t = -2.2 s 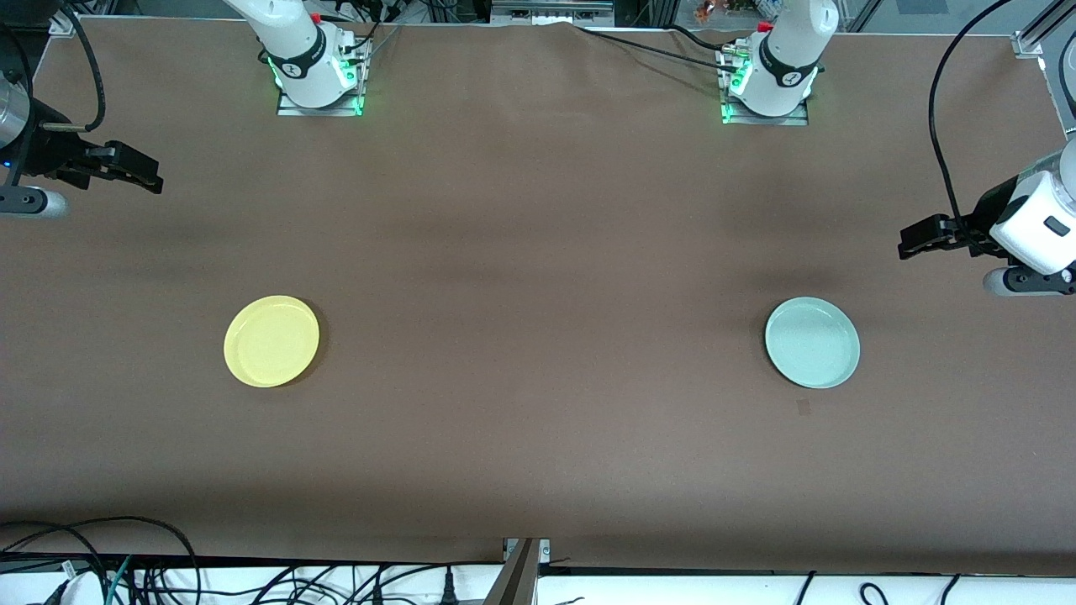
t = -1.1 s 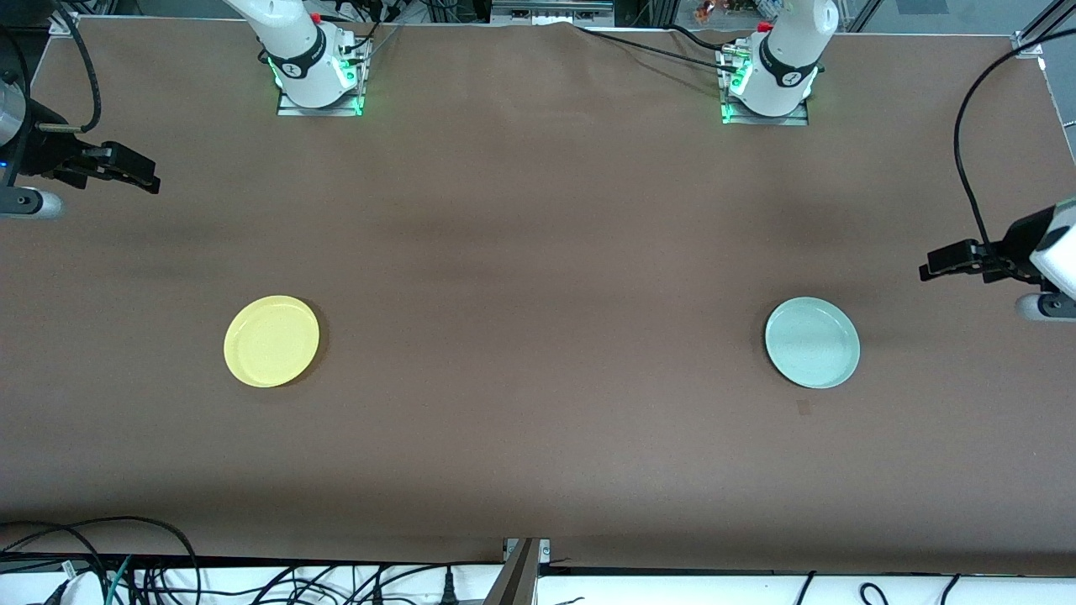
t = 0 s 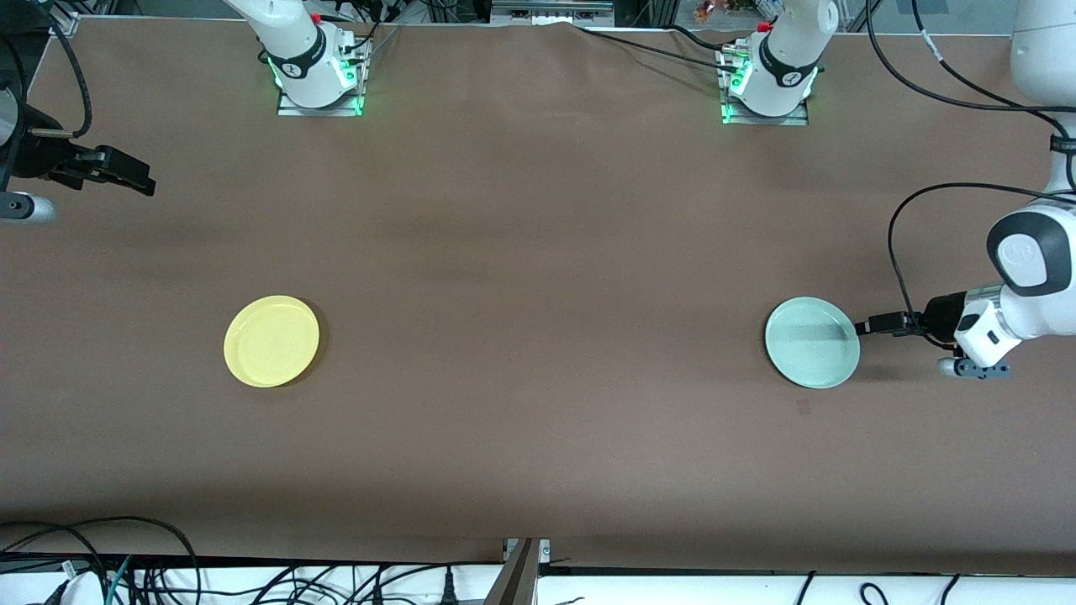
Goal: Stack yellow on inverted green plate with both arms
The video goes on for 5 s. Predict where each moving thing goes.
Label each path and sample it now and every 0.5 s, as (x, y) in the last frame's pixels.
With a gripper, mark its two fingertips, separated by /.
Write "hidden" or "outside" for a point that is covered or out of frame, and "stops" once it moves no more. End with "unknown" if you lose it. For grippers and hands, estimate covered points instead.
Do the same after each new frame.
pale green plate: (812, 343) (812, 343) (812, 343) (812, 343) (808, 343) (805, 354) (801, 374) (763, 390) (723, 404) (688, 415) (663, 410)
robot's left gripper: (858, 330)/(892, 332) (842, 333)/(875, 335) (839, 334)/(872, 336) (836, 336)/(864, 337) (841, 338)/(849, 339) (847, 343)/(848, 343) (846, 376)/(847, 376) (814, 401)/(815, 401) (776, 422)/(777, 422) (722, 426)/(723, 426) (690, 419)/(691, 420)

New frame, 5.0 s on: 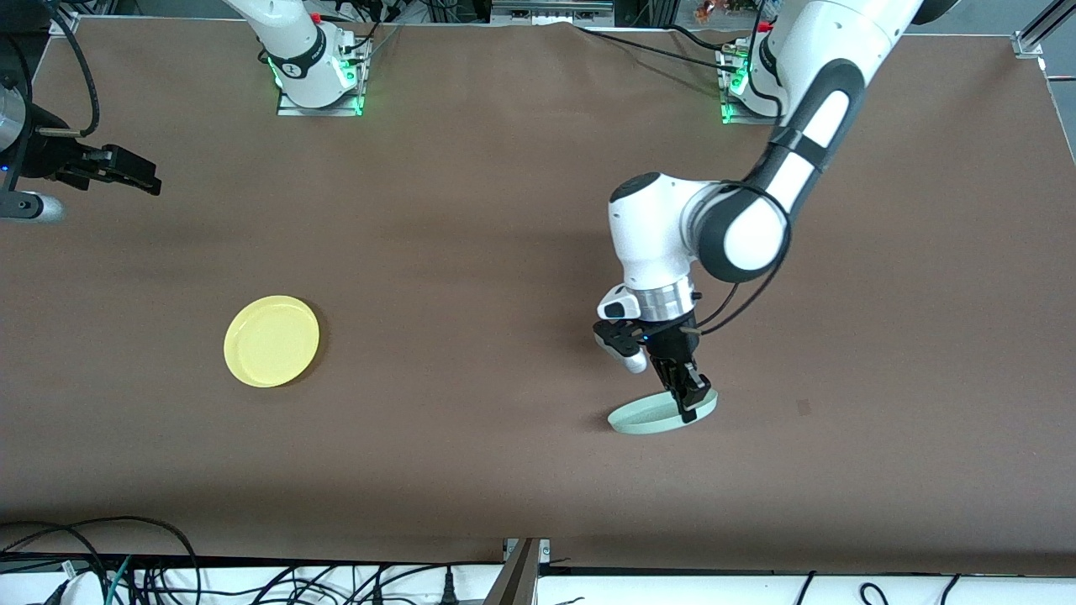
pale green plate: (662, 410) (648, 394) (639, 376) (629, 359) (611, 344) (595, 331) (584, 331) stops
robot's left gripper: (690, 419)/(690, 420) (662, 390)/(663, 390) (655, 362)/(656, 362) (635, 342)/(636, 341) (615, 325)/(616, 324) (586, 306)/(595, 304) (554, 294)/(576, 293) (531, 288)/(561, 286) (556, 311)/(610, 310) (680, 325)/(741, 330) (817, 309)/(880, 313)
robot's right gripper: (90, 183)/(155, 188) (92, 183)/(156, 187) (92, 182)/(157, 187) (92, 182)/(157, 187) (92, 182)/(157, 187) (92, 182)/(157, 187) (92, 182)/(157, 187) (92, 182)/(157, 187) (75, 196)/(138, 204) (146, 306)/(195, 313) (190, 329)/(226, 333)

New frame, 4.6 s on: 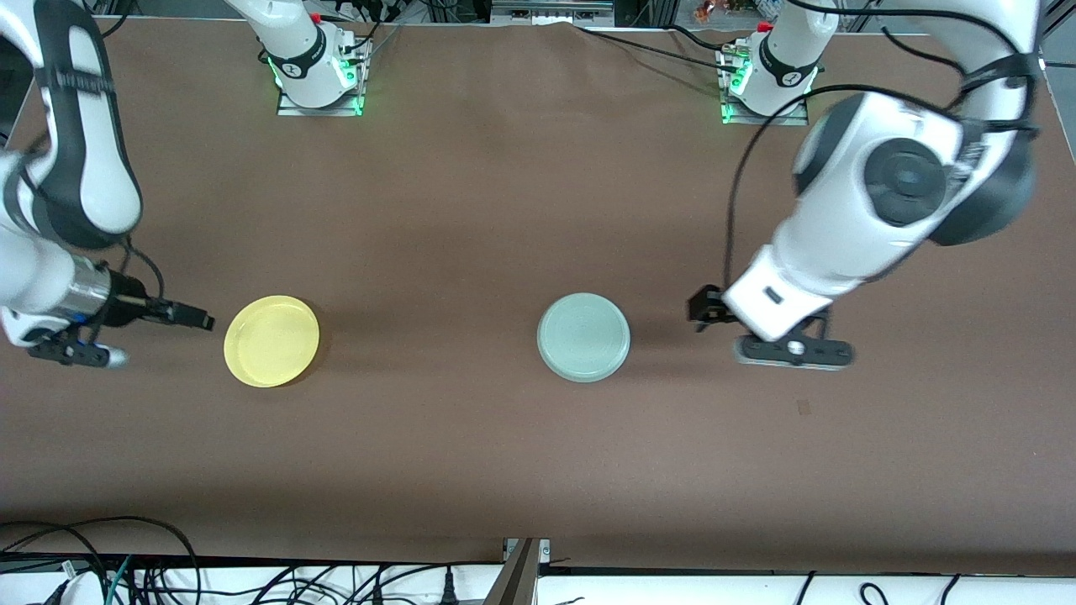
yellow plate: (272, 341) (272, 341) (272, 341) (275, 340) (288, 336) (301, 332) (349, 330) (449, 332) (553, 327) (576, 323) (581, 327)
robot's left gripper: (700, 324)/(762, 329) (834, 305)/(897, 310) (909, 277)/(973, 280) (897, 258)/(960, 262) stops
robot's right gripper: (162, 316)/(208, 323) (192, 327)/(228, 332) (203, 333)/(234, 338) (227, 330)/(230, 330) (228, 332)/(229, 332) (236, 335)/(236, 335) (291, 328)/(291, 328) (403, 337)/(404, 337) (507, 326)/(508, 326) (531, 317)/(532, 317) (535, 320)/(536, 320)

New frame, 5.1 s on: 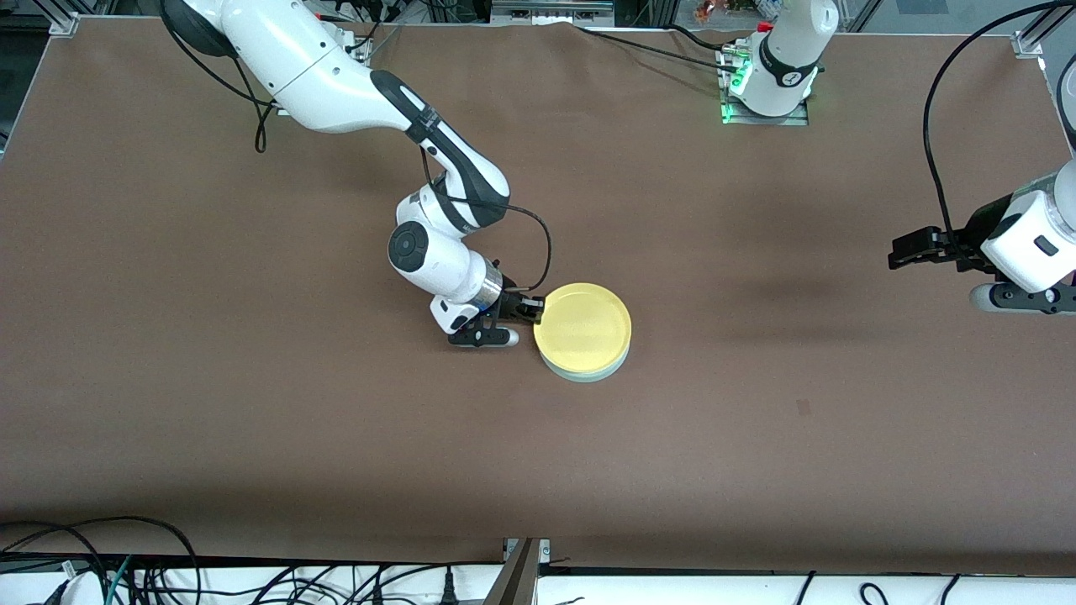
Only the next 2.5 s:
robot's right gripper: (535, 321)/(537, 321) (511, 333)/(542, 333) (425, 323)/(472, 322) (247, 295)/(300, 284) (119, 230)/(187, 215) (99, 204)/(169, 190)

